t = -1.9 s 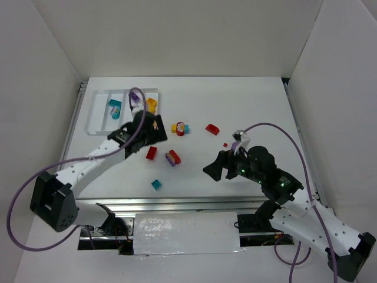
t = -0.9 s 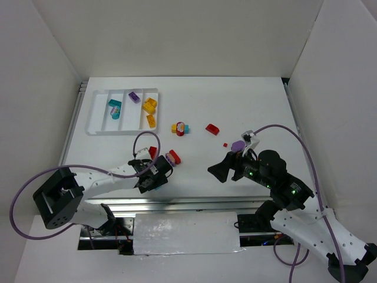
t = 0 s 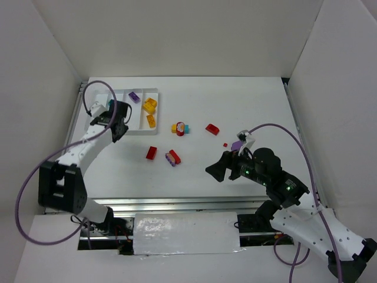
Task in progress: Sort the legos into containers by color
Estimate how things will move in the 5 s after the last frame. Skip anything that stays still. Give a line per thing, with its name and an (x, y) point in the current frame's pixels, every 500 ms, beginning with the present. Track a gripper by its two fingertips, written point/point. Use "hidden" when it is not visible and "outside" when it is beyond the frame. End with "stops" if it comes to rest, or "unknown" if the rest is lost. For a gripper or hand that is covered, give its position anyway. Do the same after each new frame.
red rectangular brick: (151, 153) (151, 153) (151, 153) (151, 153) (151, 153) (151, 153) (151, 153) (142, 148) (98, 104) (100, 99) (100, 103)
robot's left gripper: (114, 137)/(120, 131) (107, 128)/(114, 122) (107, 125)/(122, 112) (130, 142)/(150, 136) (120, 152)/(142, 149) (136, 154)/(155, 151) (141, 153)/(159, 151) (139, 148)/(147, 146) (91, 104)/(96, 98) (95, 99)/(100, 93) (90, 108)/(101, 96)
robot's right gripper: (206, 168)/(220, 163) (202, 171)/(216, 166) (197, 167)/(212, 164) (188, 151)/(206, 151) (184, 150)/(202, 149) (191, 151)/(209, 149) (197, 159)/(214, 155) (199, 161)/(215, 158) (197, 166)/(212, 161) (195, 174)/(208, 168) (192, 176)/(205, 171)

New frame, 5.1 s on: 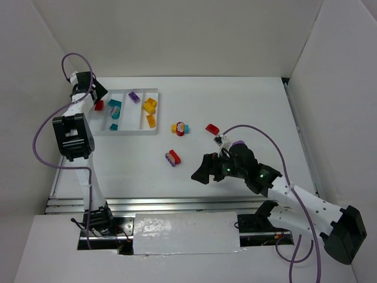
red curved brick: (213, 129) hidden (213, 129) (213, 129) (213, 133) (186, 139) (169, 148) (164, 147) (149, 133) (111, 107) (92, 110)
robot's left gripper: (89, 105)/(102, 93) (110, 73)/(128, 61) (123, 141)/(143, 137) (121, 150)/(142, 149) (122, 149)/(142, 148) (154, 143)/(165, 146) (162, 146)/(169, 152) (167, 149)/(168, 152) (164, 136)/(167, 138) (97, 112)/(103, 105) (89, 112)/(94, 106)
robot's right gripper: (192, 176)/(205, 171) (197, 142)/(215, 144) (203, 125)/(221, 124) (206, 132)/(220, 130) (210, 134)/(216, 133) (185, 143)/(189, 142) (170, 158)/(171, 155) (166, 156)/(166, 153) (165, 155)/(166, 148) (175, 153)/(184, 148) (186, 158)/(195, 151)

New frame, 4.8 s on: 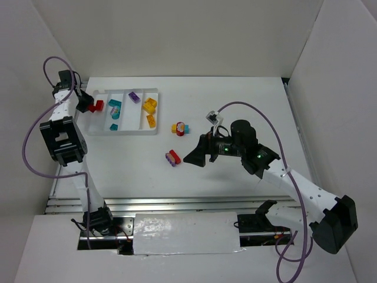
red curved brick: (90, 108) (95, 113) (97, 116) stops
long red brick: (175, 156) (175, 156) (175, 156) (175, 156) hidden (164, 162) (165, 161) (167, 156) (170, 153) (171, 152) (170, 155)
purple brick with tan side: (170, 160) (170, 160) (170, 160) (170, 160) hidden (160, 165) (160, 165) (163, 163) (167, 160) (168, 160) (168, 163)
robot's left gripper: (88, 110)/(93, 104) (86, 114)/(97, 101) (83, 96)/(96, 80) (105, 147)/(123, 137) (109, 145)/(126, 136) (153, 156)/(165, 152) (165, 155)/(171, 153) (166, 159)/(173, 158) (169, 159)/(173, 158) (168, 149)/(171, 151) (170, 155)/(170, 158)
robot's right gripper: (184, 158)/(193, 150) (187, 160)/(196, 152) (181, 153)/(197, 149) (169, 163)/(186, 155) (170, 163)/(179, 159) (164, 174)/(170, 166) (164, 172)/(171, 164) (167, 167)/(174, 158) (164, 171)/(175, 156) (179, 175)/(187, 159) (179, 165)/(182, 154)

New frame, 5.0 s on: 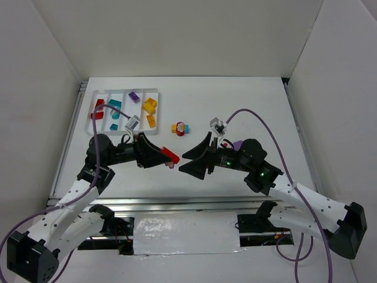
long red brick: (170, 155) (165, 151) (163, 148) (162, 146) (162, 155) (164, 167) (167, 172) (167, 169) (168, 164) (154, 142) (112, 105)
purple brick with tan side: (168, 163) (164, 159) (162, 156) (161, 154) (161, 163) (164, 174) (166, 179) (165, 176) (165, 173) (170, 170) (177, 165)
robot's left gripper: (170, 156)/(171, 159) (165, 150)/(164, 155) (163, 147)/(162, 150) (163, 147)/(163, 150) (162, 144)/(162, 151) (163, 144)/(165, 159) (165, 160)/(166, 174) (167, 165)/(167, 174) (167, 165)/(168, 171) (157, 133)/(160, 136) (93, 119)/(100, 112)
robot's right gripper: (179, 166)/(182, 154) (177, 163)/(178, 154) (167, 162)/(168, 154) (164, 158)/(164, 152) (162, 159)/(162, 154) (169, 177)/(168, 170) (172, 180)/(171, 173) (170, 177)/(169, 169) (169, 176)/(168, 169) (177, 176)/(178, 170) (181, 167)/(184, 162)

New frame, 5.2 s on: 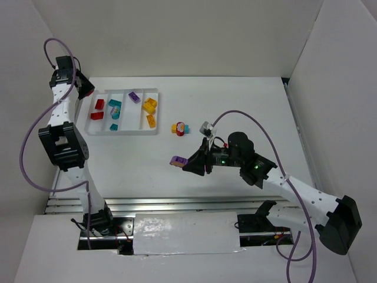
long red brick: (89, 92) (95, 93) (101, 98) (104, 100) (104, 100) (104, 100) (104, 100) (104, 100) hidden hidden hidden
purple brick with tan side: (179, 162) (181, 164) (180, 167) (179, 165) (177, 161) (178, 157) (180, 158) (178, 139) (140, 106) (134, 103) (134, 106)
robot's left gripper: (86, 96)/(92, 90) (91, 95)/(98, 91) (92, 100)/(104, 94) (82, 85)/(98, 77) (102, 84)/(118, 75) (167, 144)/(174, 152) (179, 155)/(180, 159) (172, 137)/(178, 141) (126, 103)/(135, 99) (120, 98)/(129, 93) (116, 104)/(132, 95)
robot's right gripper: (182, 167)/(185, 162) (185, 170)/(187, 164) (185, 172)/(187, 166) (183, 173)/(185, 167) (181, 165)/(184, 160) (182, 162)/(184, 158) (182, 164)/(184, 159) (181, 153)/(190, 144) (192, 151)/(205, 148) (195, 153)/(210, 150) (200, 143)/(217, 144)

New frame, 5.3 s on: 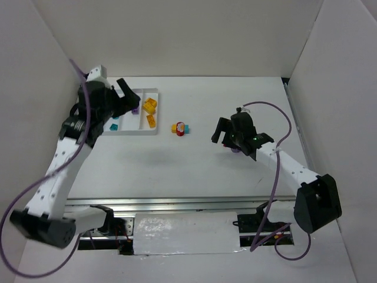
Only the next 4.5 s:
rounded purple brick: (238, 146) (238, 146) (237, 146) (235, 145) (227, 141) (202, 143) (192, 141) hidden hidden (132, 117)
robot's left gripper: (118, 106)/(138, 97) (119, 149)/(139, 146) (121, 147)/(141, 145) (122, 146)/(142, 144) (142, 147)/(158, 147) (180, 146)/(192, 151) (185, 146)/(197, 150) (191, 145)/(196, 146) (144, 122)/(151, 119) (129, 120)/(136, 116)
robot's right gripper: (213, 137)/(231, 143) (236, 141)/(253, 149) (235, 142)/(246, 149) (234, 141)/(243, 145) (226, 133)/(236, 137) (201, 136)/(210, 139) (190, 138)/(200, 140) (190, 136)/(200, 138) (210, 127)/(226, 135) (211, 135)/(228, 141)

